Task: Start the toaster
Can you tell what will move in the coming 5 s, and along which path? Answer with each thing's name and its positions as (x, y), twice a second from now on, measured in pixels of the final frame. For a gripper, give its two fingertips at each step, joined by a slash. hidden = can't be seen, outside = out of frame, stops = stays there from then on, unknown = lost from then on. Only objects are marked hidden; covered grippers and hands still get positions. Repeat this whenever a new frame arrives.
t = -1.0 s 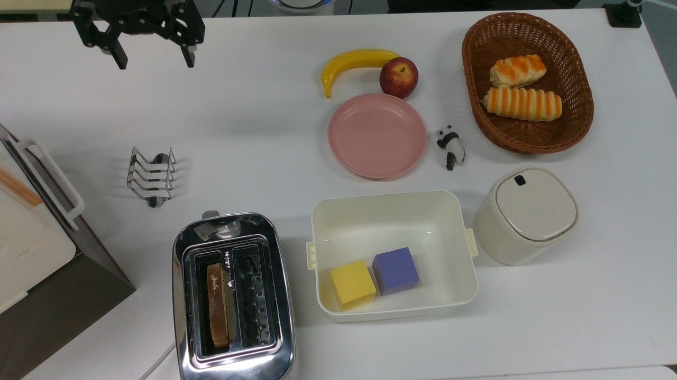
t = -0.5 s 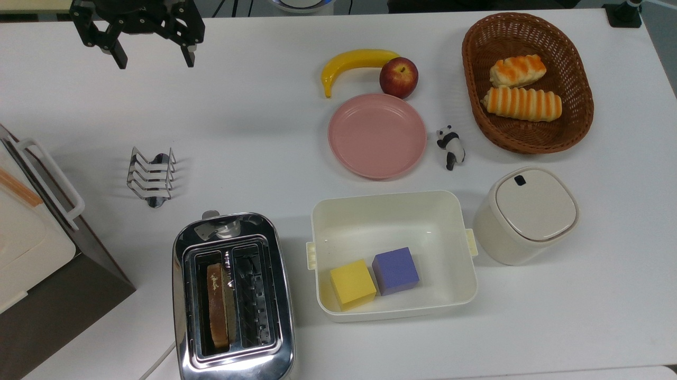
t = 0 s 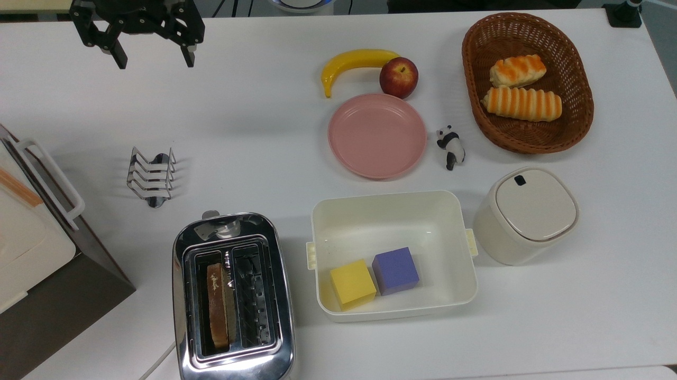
gripper: (127, 65)/(189, 63) (125, 65)/(186, 63) (135, 67)/(180, 67) (159, 71)/(160, 71) (153, 93)/(154, 93) (160, 149)/(161, 149) (189, 185)/(190, 185) (217, 210)/(218, 210) (220, 221)/(220, 221) (219, 222)/(220, 221) (210, 221)/(210, 221)

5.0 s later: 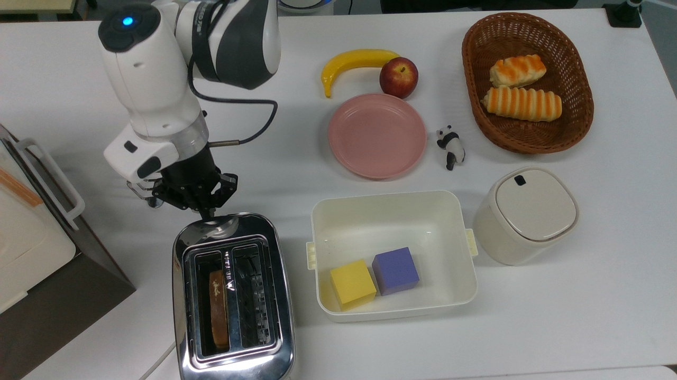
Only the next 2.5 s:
gripper: (210, 221)/(210, 221) (212, 225)/(212, 225) (177, 219)/(184, 219) (154, 158)/(186, 157) (141, 106)/(204, 103) (150, 83)/(210, 79)

